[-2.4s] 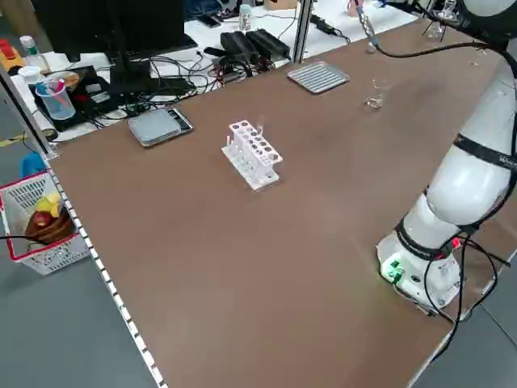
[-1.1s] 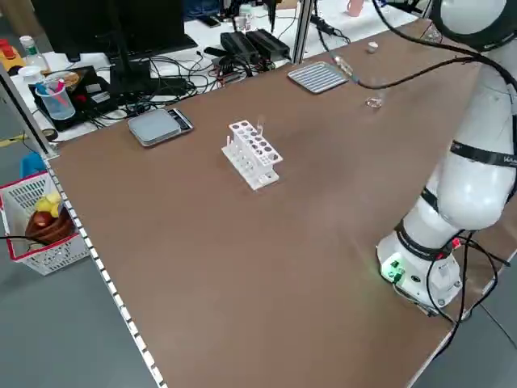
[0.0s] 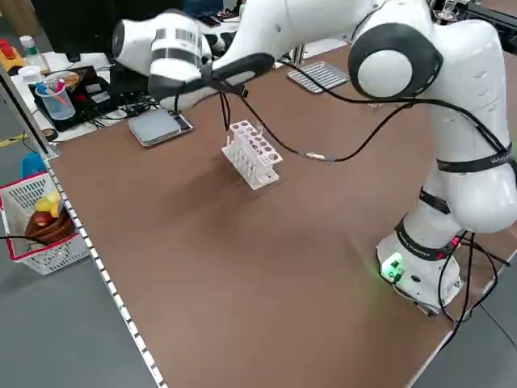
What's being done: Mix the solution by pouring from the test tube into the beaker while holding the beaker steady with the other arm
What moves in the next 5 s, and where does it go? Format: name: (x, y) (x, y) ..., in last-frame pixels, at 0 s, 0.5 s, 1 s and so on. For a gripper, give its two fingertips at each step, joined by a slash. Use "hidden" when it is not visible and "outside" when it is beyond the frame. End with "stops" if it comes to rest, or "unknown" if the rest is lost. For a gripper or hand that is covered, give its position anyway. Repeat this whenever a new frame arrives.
left gripper: (245, 39)/(272, 54) (246, 68)/(272, 84) (247, 90)/(273, 107) (249, 103)/(273, 119) (250, 111)/(273, 127) (250, 112)/(273, 129) (251, 114)/(272, 130) (252, 116)/(272, 131) (254, 118)/(270, 130) (257, 121)/(266, 128) (258, 122)/(264, 127)
right gripper: outside outside (412, 33)/(429, 38) (406, 48)/(424, 54) (396, 72)/(415, 81) (388, 79)/(407, 90) (383, 81)/(403, 92) (379, 84)/(398, 95) (376, 85)/(395, 97) (373, 86)/(392, 98) (372, 87)/(390, 99)

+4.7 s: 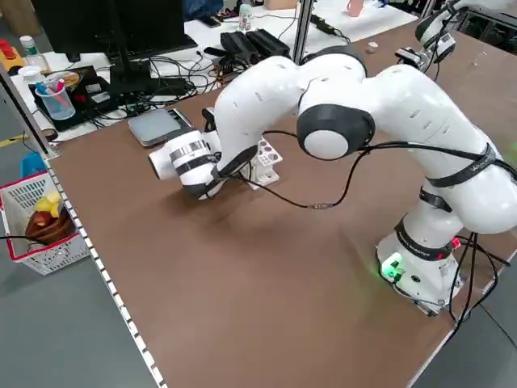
left gripper: (258, 122)/(264, 127) (258, 122)/(264, 127) (258, 122)/(264, 127) (258, 118)/(264, 123) (258, 114)/(265, 119) (259, 110)/(265, 115) (259, 106)/(266, 111) (260, 103)/(266, 107) (260, 98)/(267, 103) (261, 94)/(267, 99) (262, 87)/(269, 92)

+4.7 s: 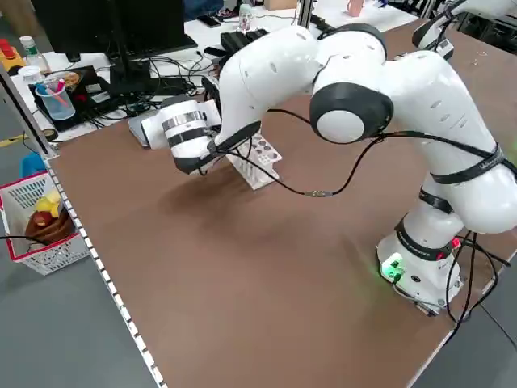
glass test tube: hidden hidden hidden hidden (309, 73) (323, 76) (333, 78) (342, 80) (350, 83) (358, 87) (363, 89)
left gripper: (261, 92)/(267, 97) (263, 84)/(269, 89) (272, 70)/(278, 74) (290, 65)/(296, 70) (309, 64)/(315, 69) (324, 66)/(330, 70) (334, 68)/(340, 72) (343, 70)/(349, 74) (352, 74)/(358, 78) (361, 77)/(367, 81) (366, 79)/(373, 83)

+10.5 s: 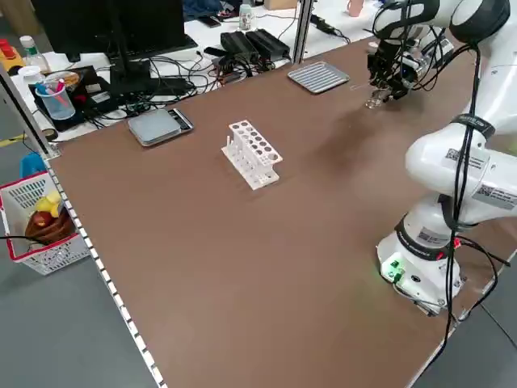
glass test tube: (368, 83) (367, 81) (367, 80) (367, 78) (367, 78) (367, 78) (367, 78) (363, 69) (356, 56) (333, 52) (310, 48)
left gripper: (372, 80)/(376, 86) (371, 79)/(374, 84) (371, 77)/(373, 83) (370, 77)/(372, 82) (370, 77)/(372, 82) (370, 77)/(372, 82) (370, 76)/(372, 82) (365, 68)/(367, 74) (356, 56)/(359, 61) (333, 50)/(337, 55) (309, 44)/(314, 48)

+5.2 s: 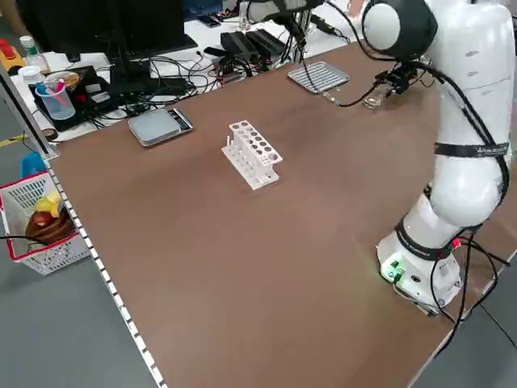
left gripper: (300, 41)/(305, 45) (285, 58)/(290, 62) (270, 75)/(276, 79) (258, 90)/(264, 95) (254, 99)/(260, 104) (254, 104)/(261, 109) (255, 109)/(261, 113) (255, 113)/(262, 118) (255, 116)/(262, 121) (254, 118)/(263, 124) (254, 120)/(263, 127)
right gripper: (373, 85)/(388, 96) (376, 74)/(391, 85) (378, 64)/(394, 75) (381, 53)/(396, 63) (381, 38)/(393, 45) (388, 26)/(394, 32) outside outside outside outside outside

